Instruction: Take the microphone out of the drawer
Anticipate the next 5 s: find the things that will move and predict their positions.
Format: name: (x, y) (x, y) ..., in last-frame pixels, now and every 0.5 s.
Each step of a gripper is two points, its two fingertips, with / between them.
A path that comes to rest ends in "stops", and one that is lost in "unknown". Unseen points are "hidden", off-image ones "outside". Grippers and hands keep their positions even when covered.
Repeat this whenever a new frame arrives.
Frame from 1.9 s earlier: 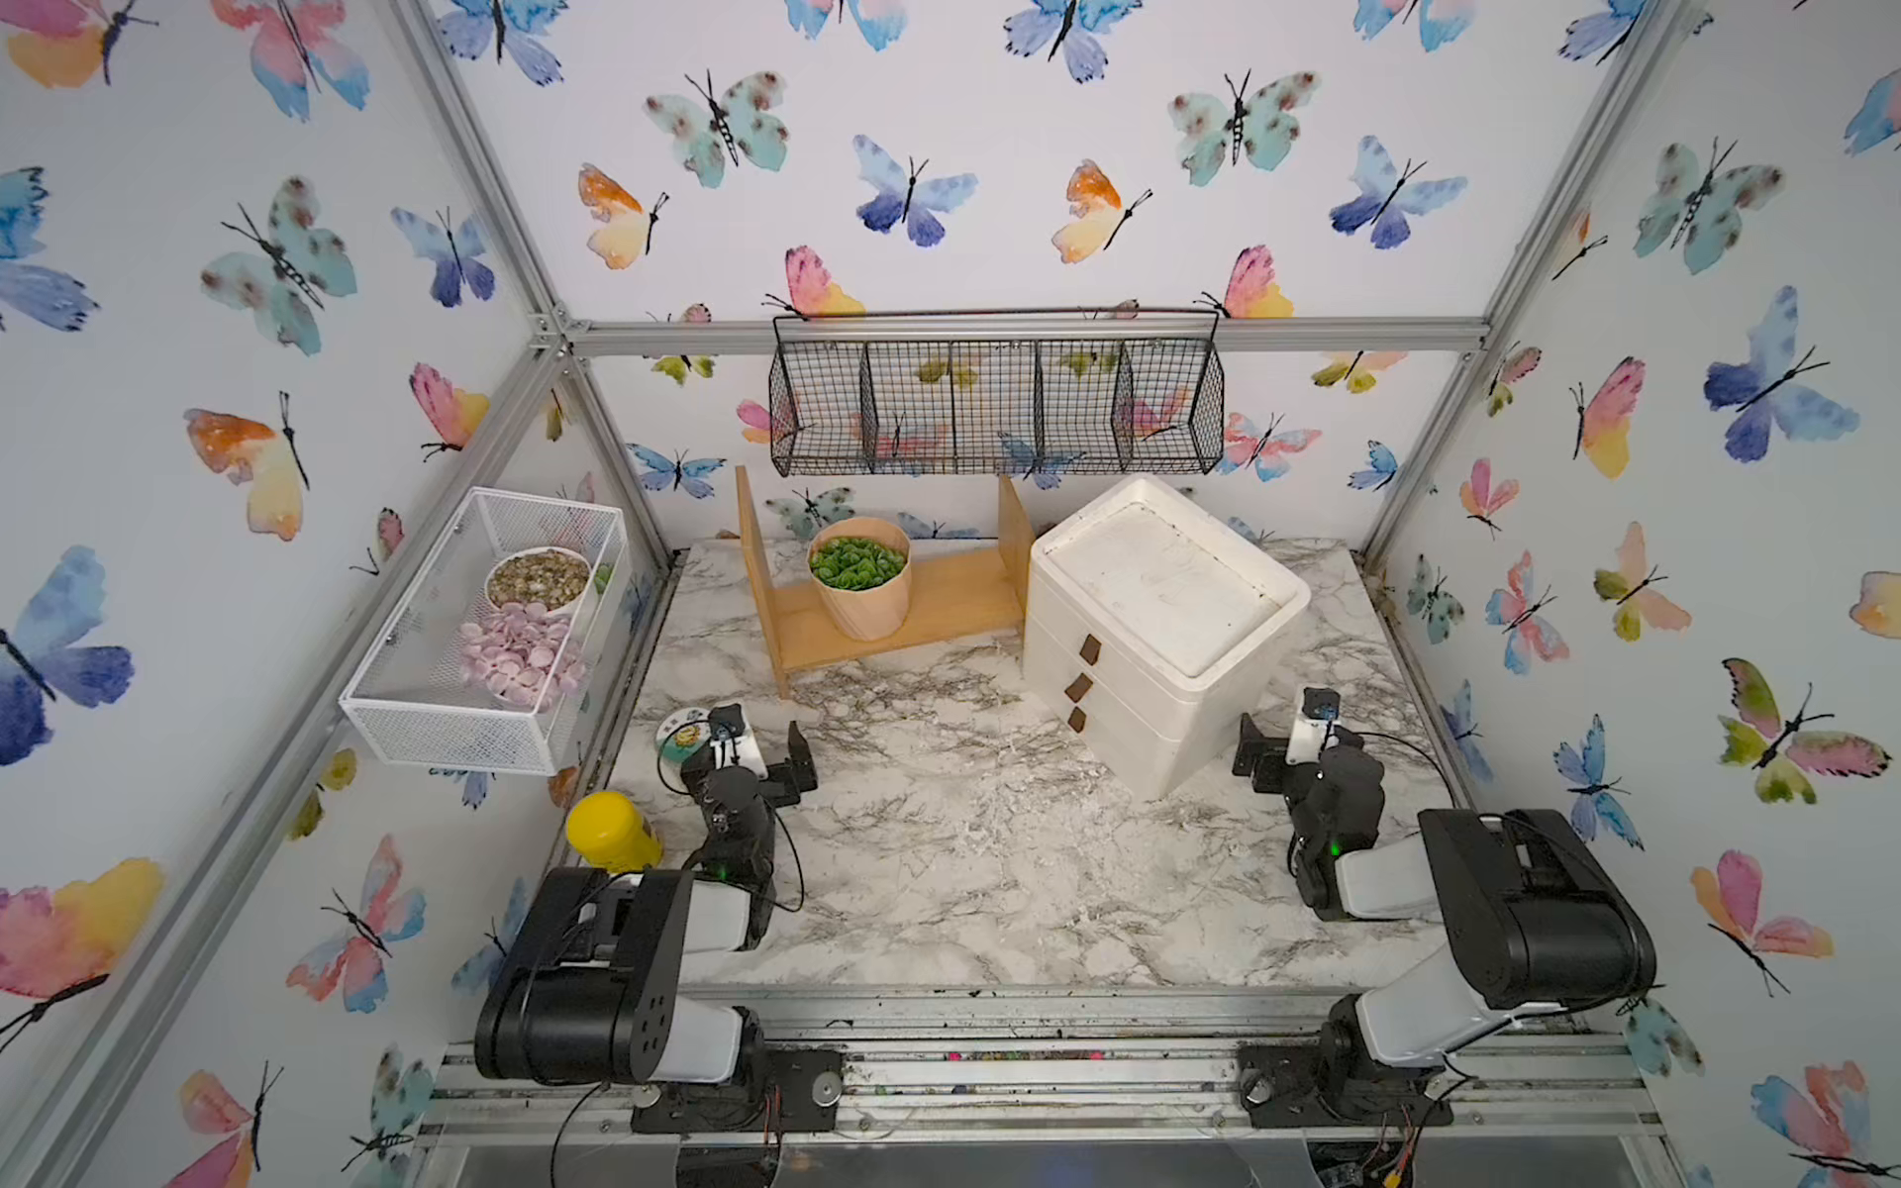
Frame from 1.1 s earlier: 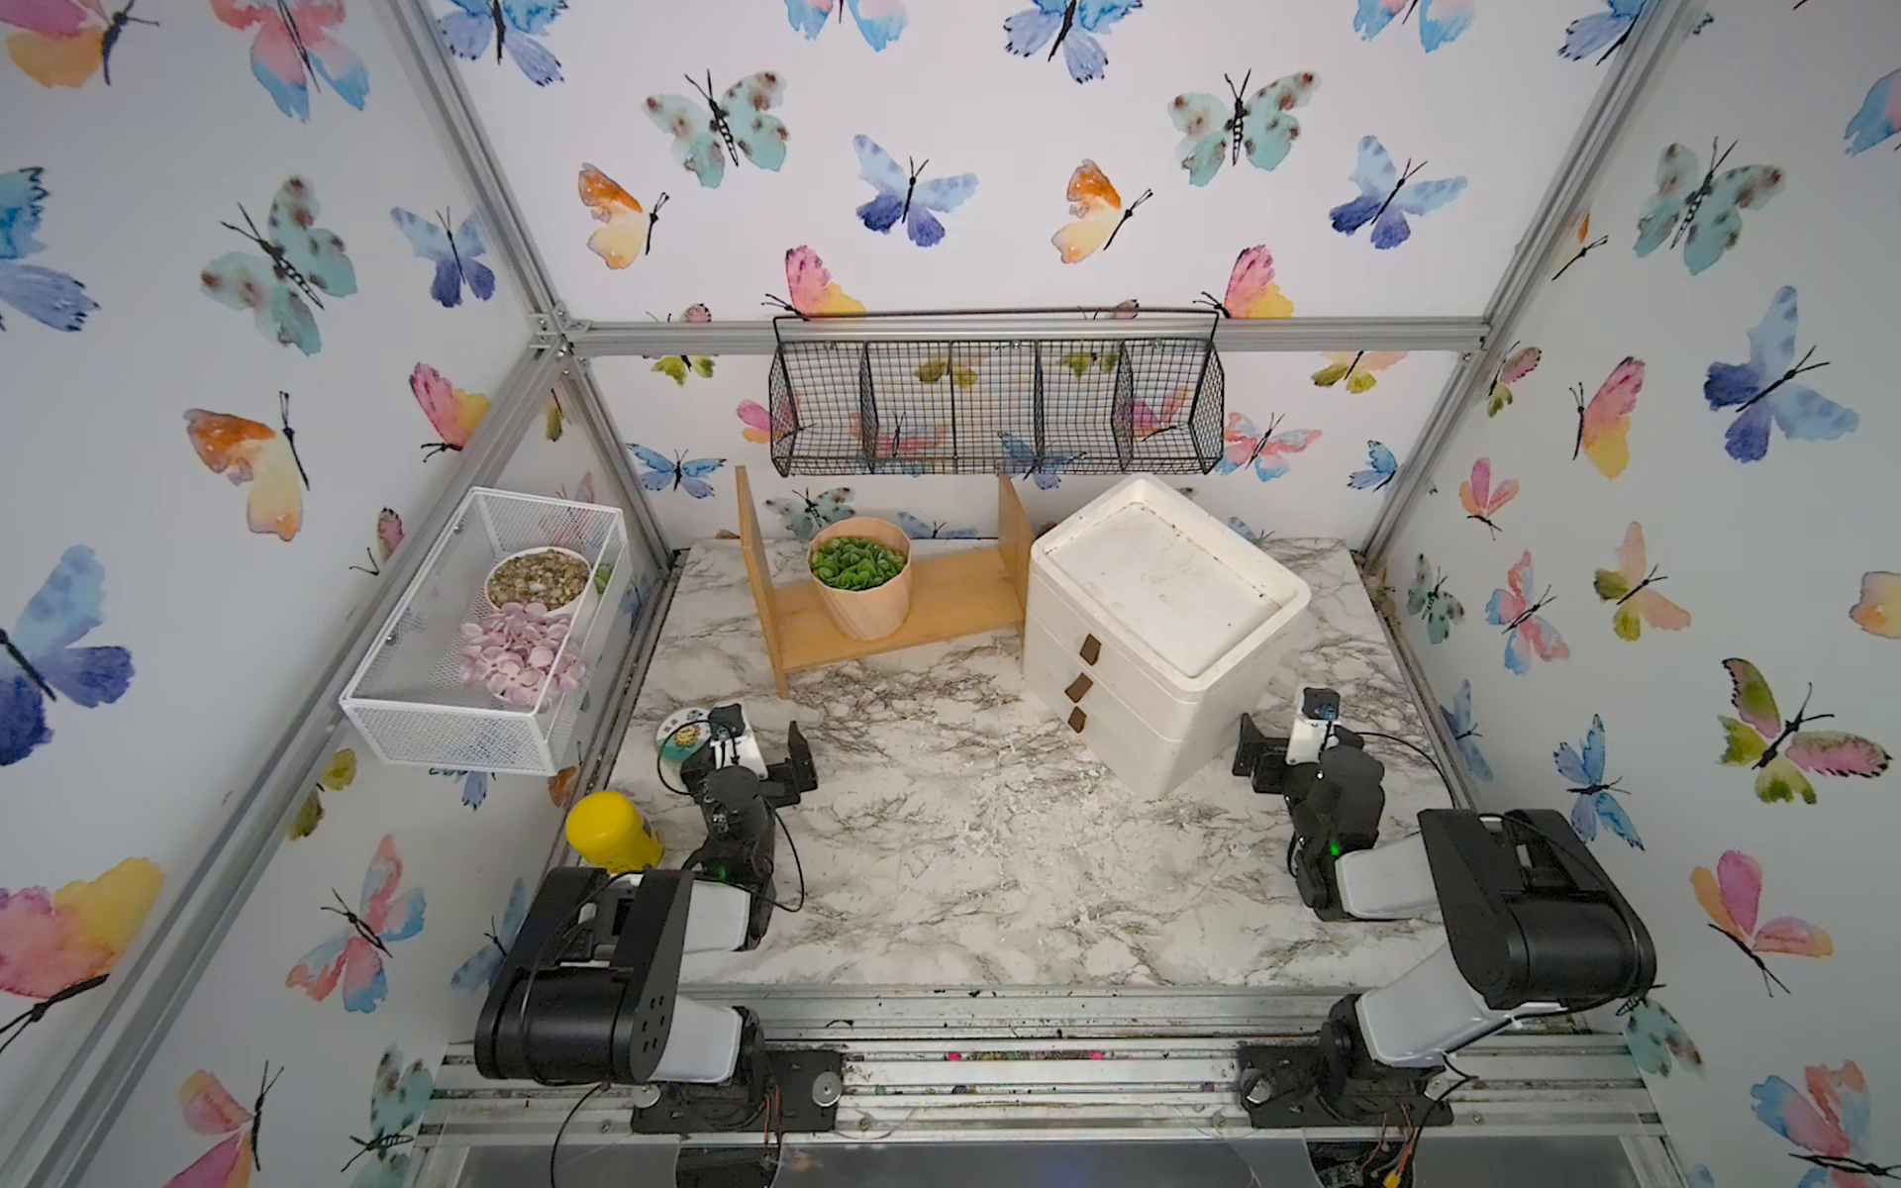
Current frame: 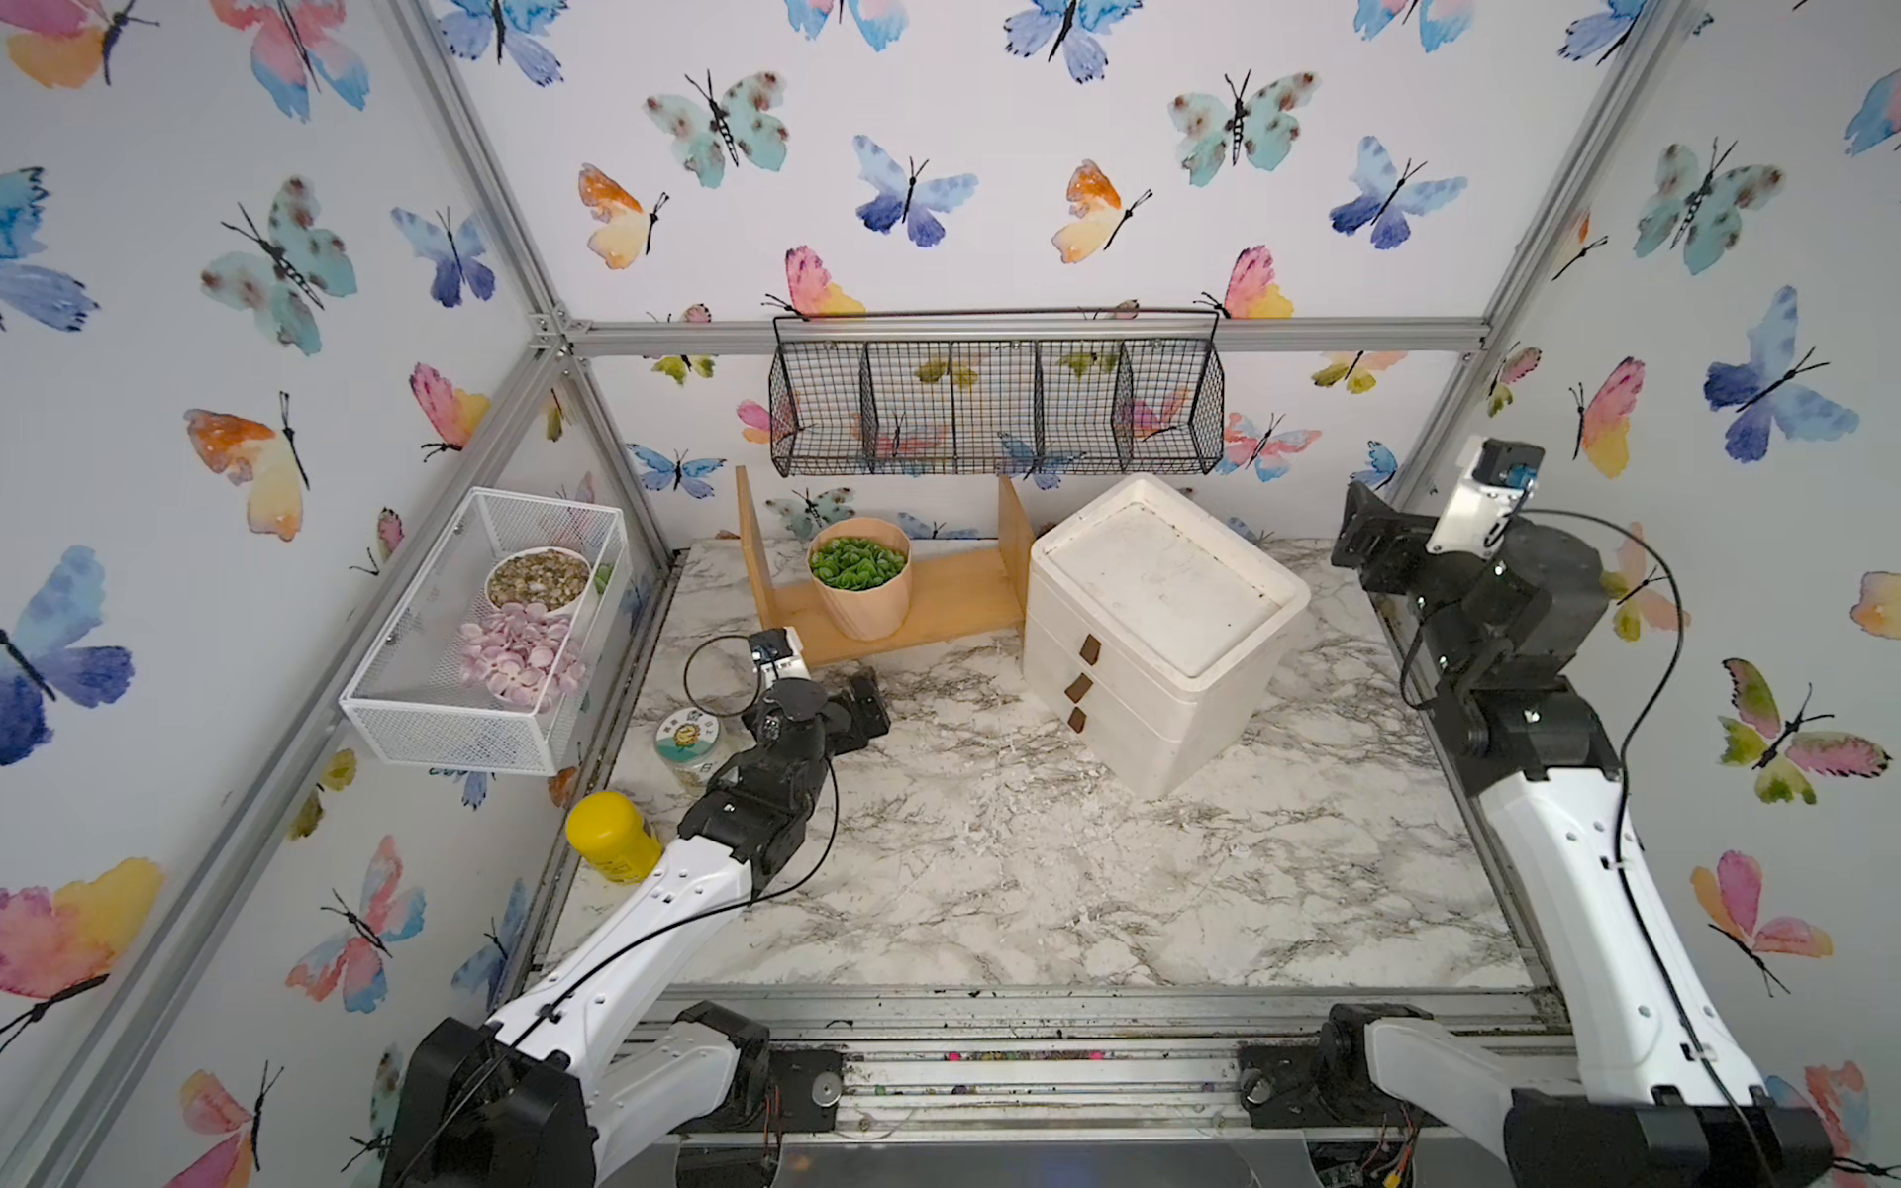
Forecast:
white plastic drawer cabinet: (1161, 633) (1161, 633) (1161, 633) (1158, 636) (1169, 659) (1191, 677) stops
white drawer with brown handle: (1152, 621) (1152, 621) (1152, 621) (1146, 621) (1155, 640) (1173, 656) stops
left gripper: (796, 668)/(870, 665) (885, 701)/(918, 707) (900, 707)/(927, 719) (897, 710)/(924, 719) (927, 691)/(951, 702) (977, 672)/(997, 681) (1038, 678)/(1050, 689) (1069, 666)/(1066, 690) (1093, 657)/(1088, 682) stops
right gripper: (1351, 481)/(1438, 499) (1221, 511)/(1245, 541) (1206, 546)/(1230, 573) (1218, 546)/(1239, 570) (1237, 587)/(1256, 608) (1263, 618)/(1277, 636) stops

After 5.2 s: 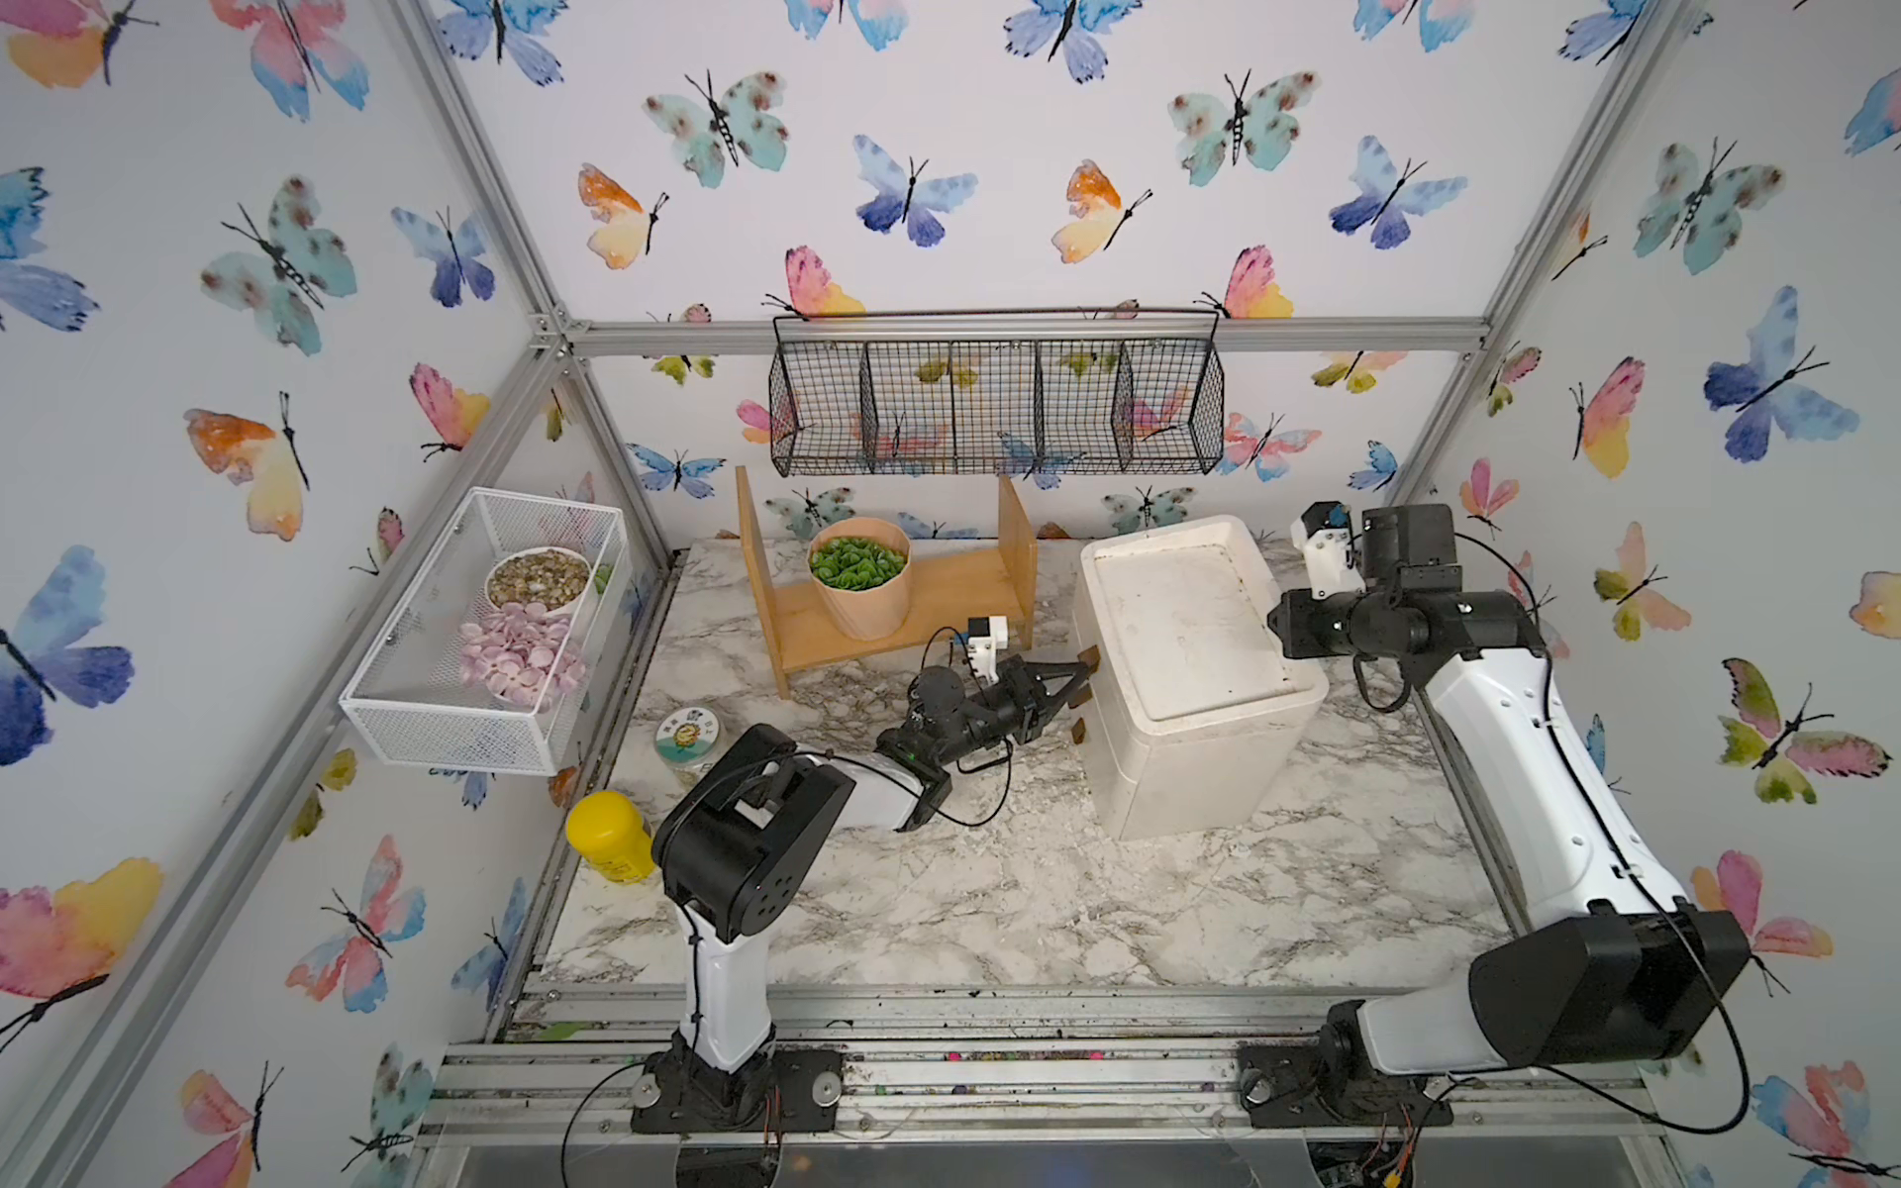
white drawer with brown handle: (1173, 653) (1118, 661) (1071, 667) stops
left gripper: (1090, 662)/(1090, 671) (1026, 668)/(1026, 677) (969, 674)/(969, 686) (942, 649)/(947, 663) (963, 620)/(981, 628) (1024, 628)/(1060, 629) (1020, 656)/(1061, 660) (1024, 662)/(1061, 668) (1028, 662)/(1058, 668) (1026, 659)/(1056, 665) (1019, 648)/(1052, 654)

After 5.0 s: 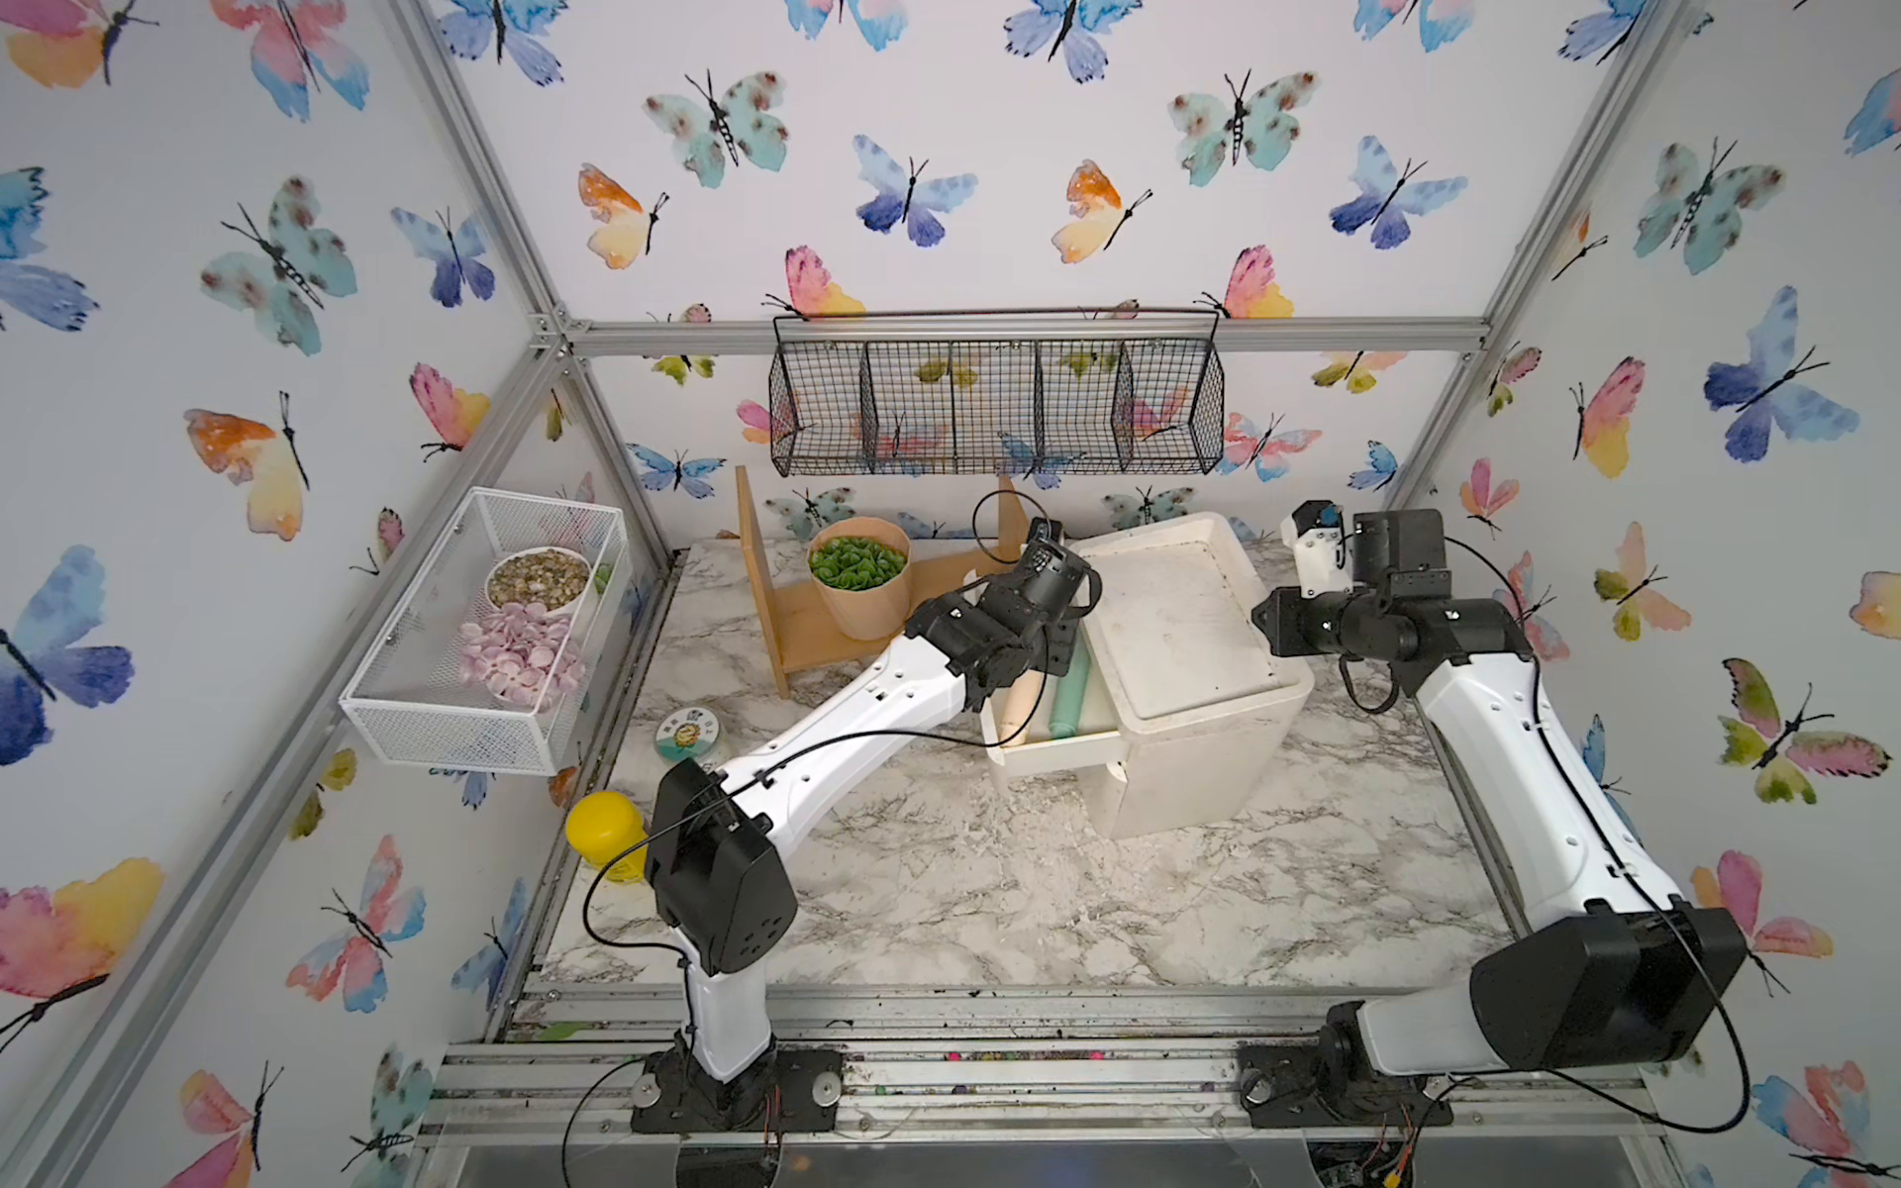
peach toy microphone: (1034, 650) (992, 613) (936, 616) (870, 742) (897, 769) stops
left gripper: (1019, 647)/(1051, 653) (978, 619)/(1012, 622) (921, 626)/(956, 626) (855, 737)/(888, 737) (882, 760)/(912, 760) (888, 772)/(921, 769) (888, 769)/(927, 766) (880, 759)/(932, 756) (867, 734)/(921, 731) (924, 693)/(975, 690) (981, 653)/(1029, 650)

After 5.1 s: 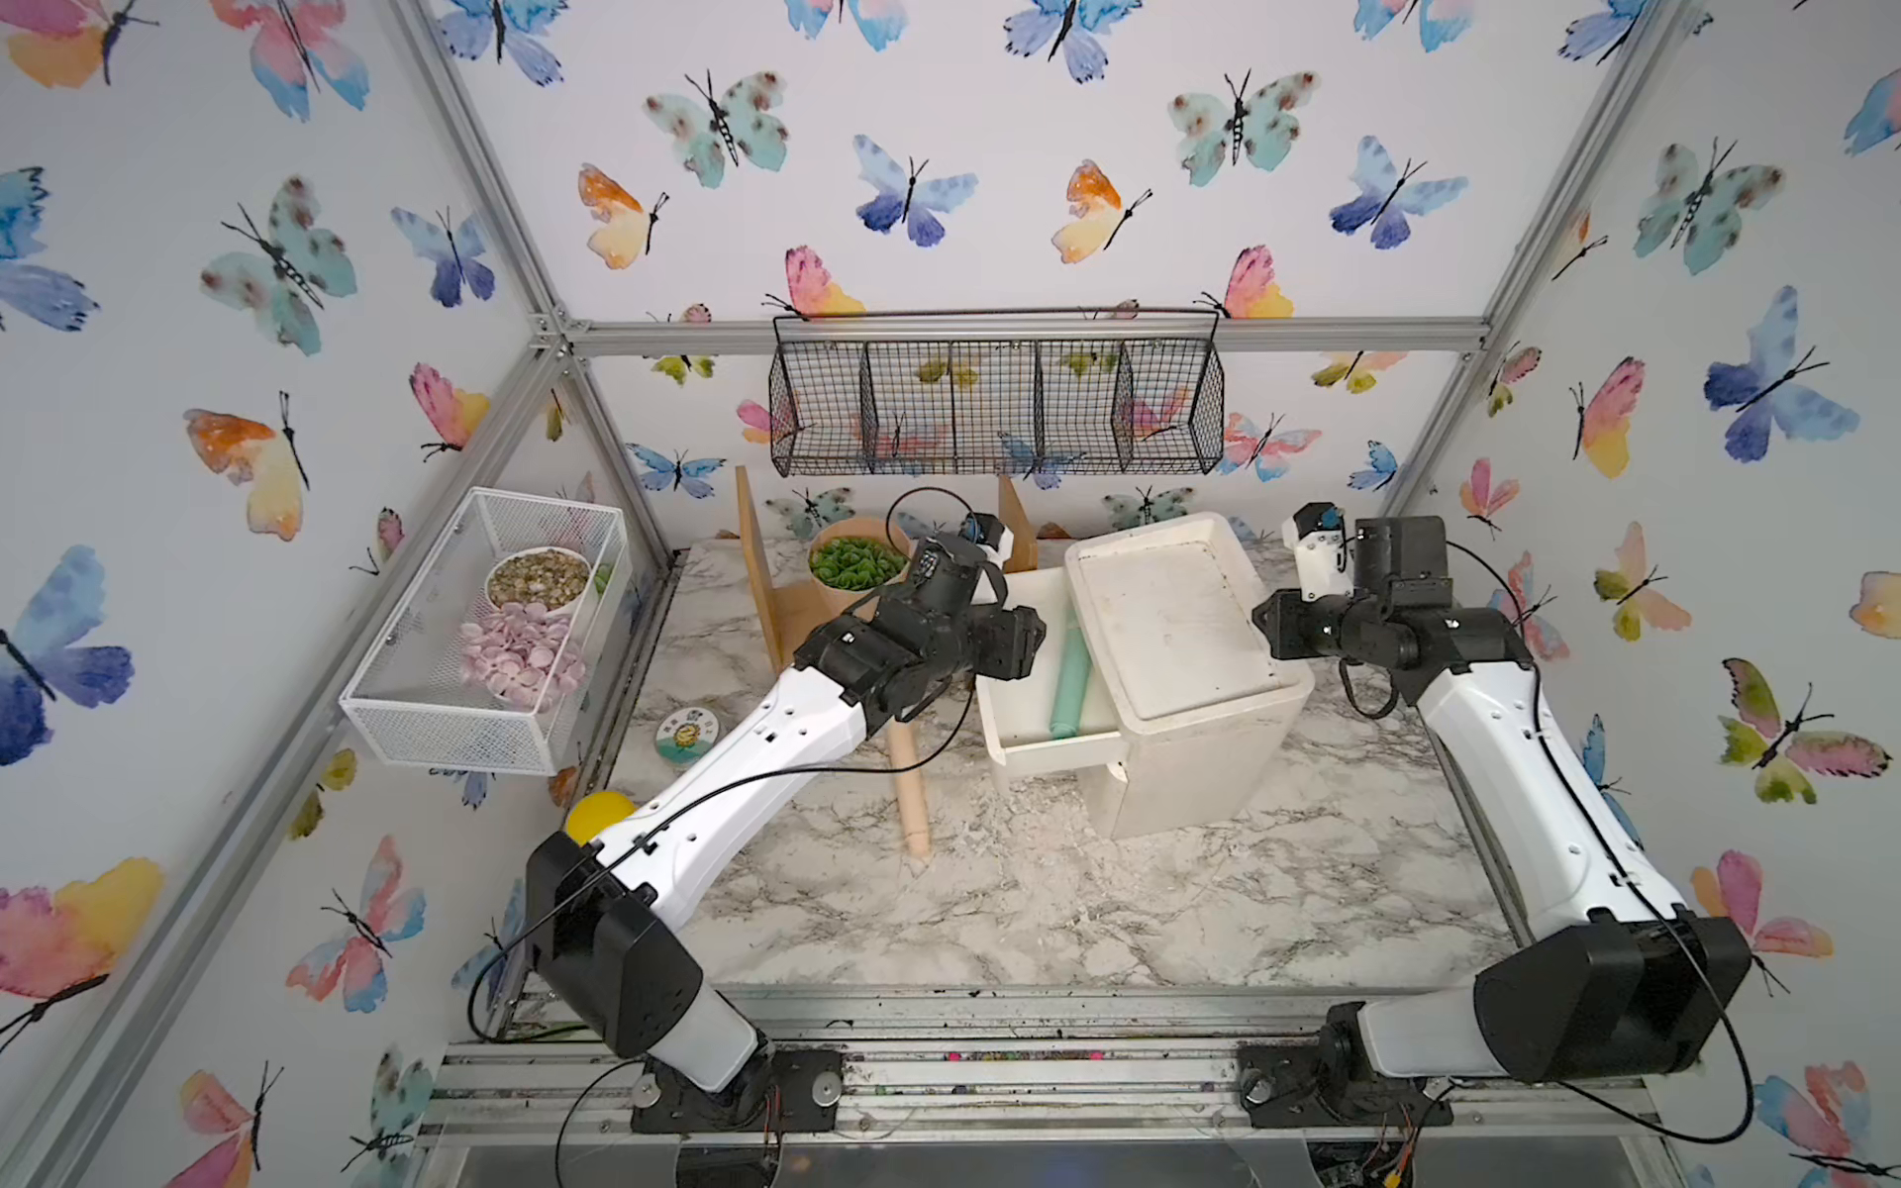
mint green toy microphone: (1075, 662) (1075, 662) (1073, 664) (1066, 668) (1063, 668) (1062, 666) (1059, 662) (1056, 656) (1054, 653) (1053, 653) (1034, 633)
left gripper: (992, 644)/(1040, 642) (1032, 689)/(1078, 686) (1046, 699)/(1090, 700) (1048, 700)/(1087, 703) (1046, 698)/(1078, 701) (1044, 696)/(1076, 699) (1042, 692)/(1075, 694) (1040, 686)/(1073, 686) (1040, 683)/(1072, 683) (1038, 683)/(1071, 683) (1023, 665)/(1056, 661)

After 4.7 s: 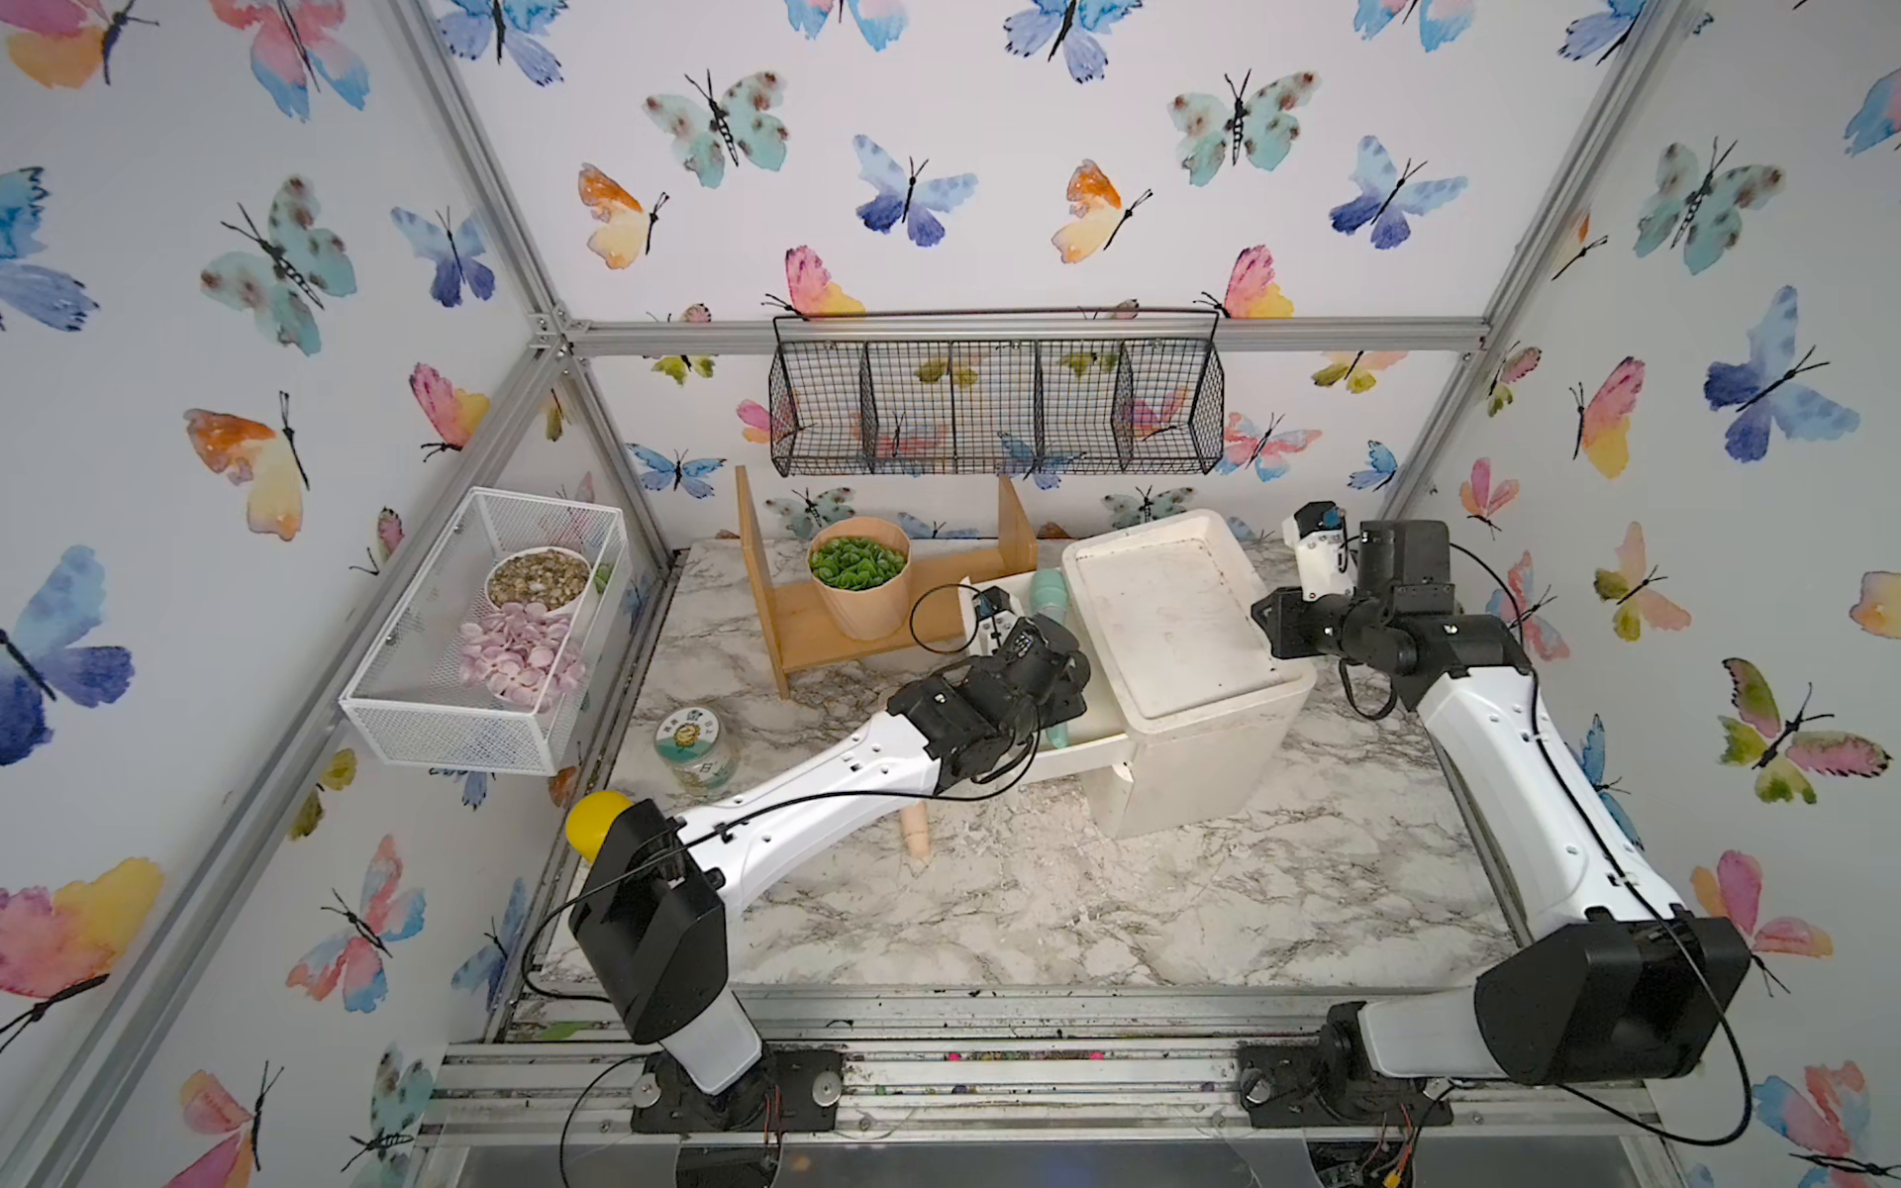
mint green toy microphone: (1051, 653) (1027, 623) (1005, 604) (919, 607) (882, 673) (845, 739) (835, 780) (845, 782) (849, 783) (846, 786) (832, 793)
left gripper: (1037, 683)/(1069, 683) (1018, 657)/(1051, 651) (994, 646)/(1030, 640) (910, 650)/(946, 644) (873, 709)/(908, 703) (836, 767)/(869, 761) (826, 804)/(856, 798) (831, 802)/(867, 796) (829, 798)/(875, 792) (828, 766)/(877, 762) (879, 707)/(906, 713)

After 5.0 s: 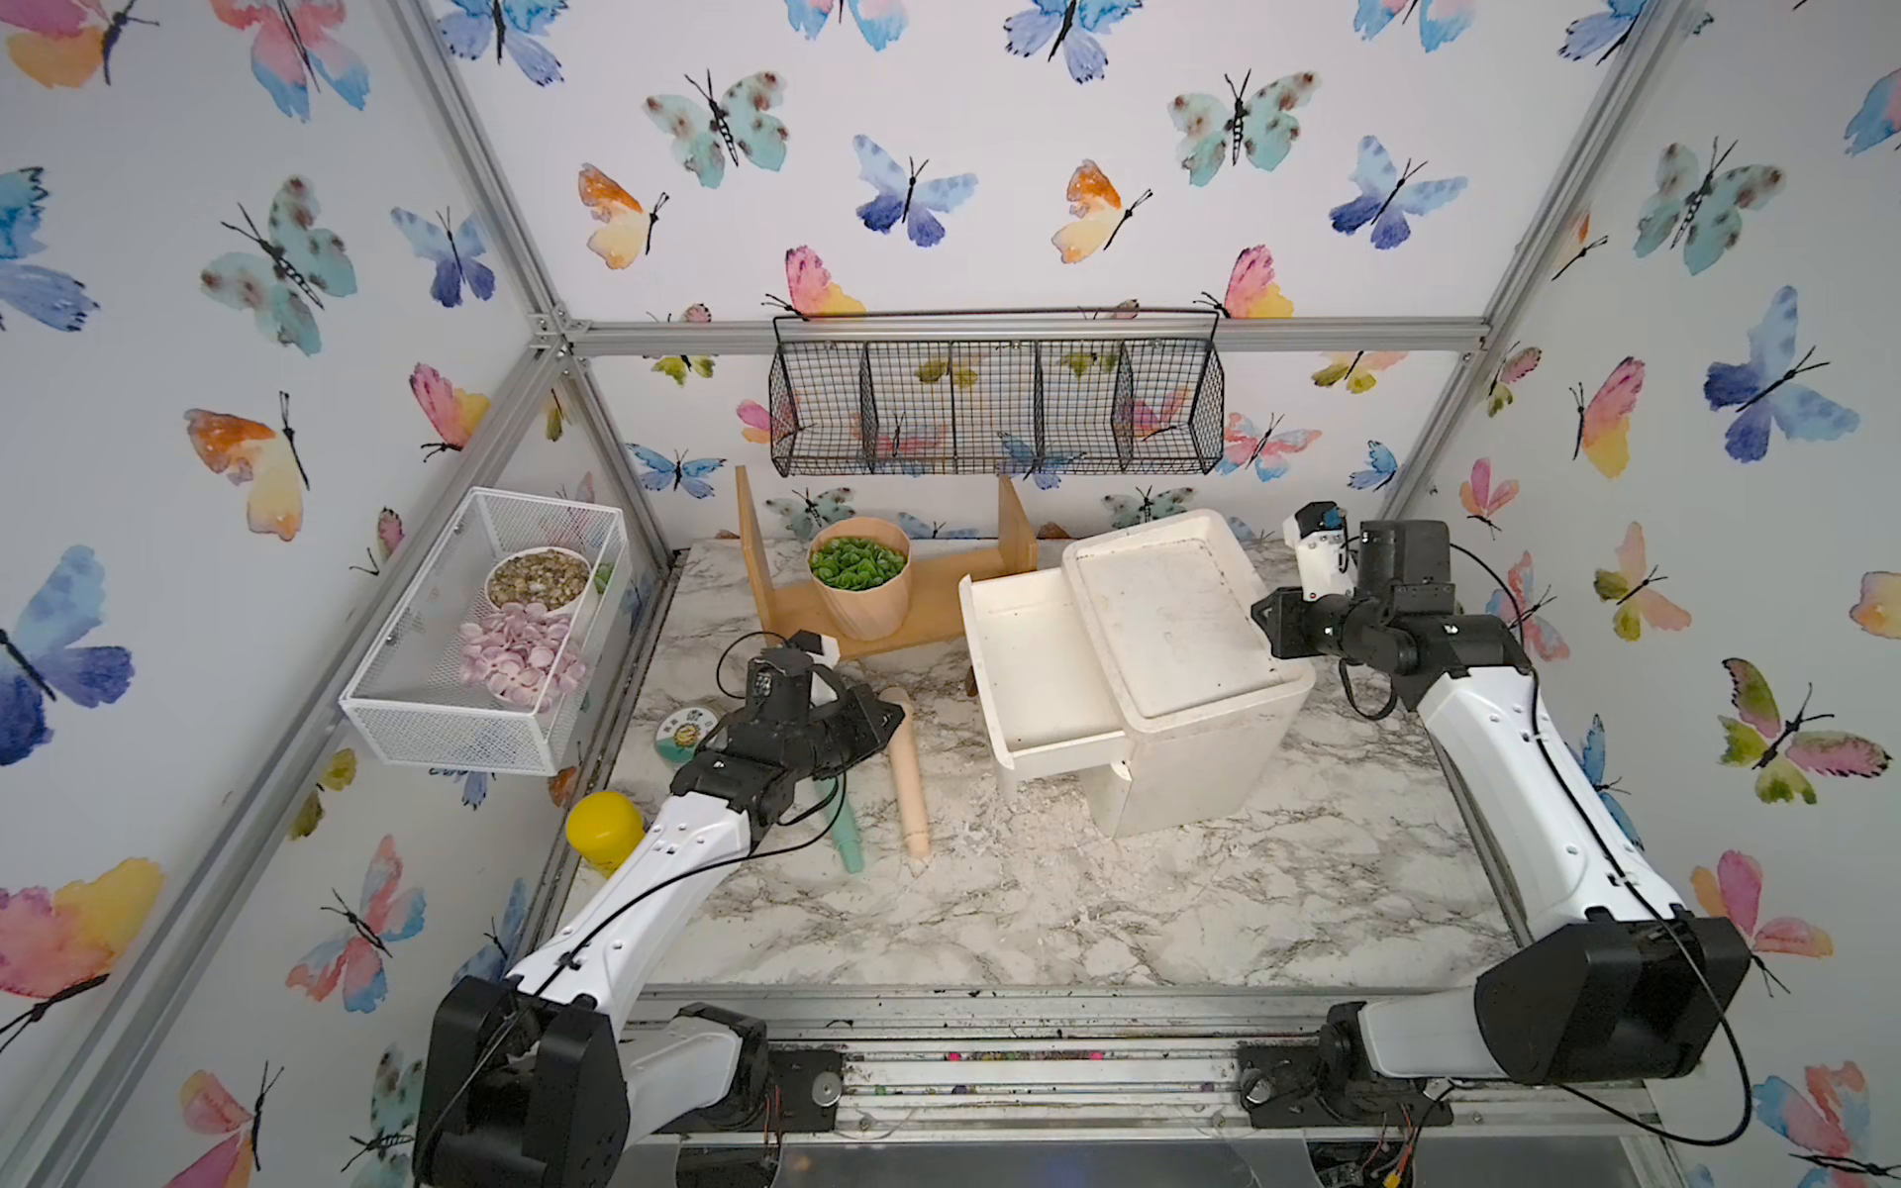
white drawer with brown handle: (1058, 668) (1058, 668) (1079, 666) (1125, 658) (1142, 655) (1152, 653) stops
mint green toy microphone: (832, 793) (814, 800) (792, 804) stops
left gripper: (879, 707)/(906, 713) (951, 709)/(960, 718) (1006, 700)/(1007, 709) (1056, 684)/(1056, 693) (1057, 684)/(1059, 694) (1045, 690)/(1049, 700) (1034, 695)/(1040, 707) (1043, 692)/(1043, 704) (1062, 689)/(1061, 701) stops

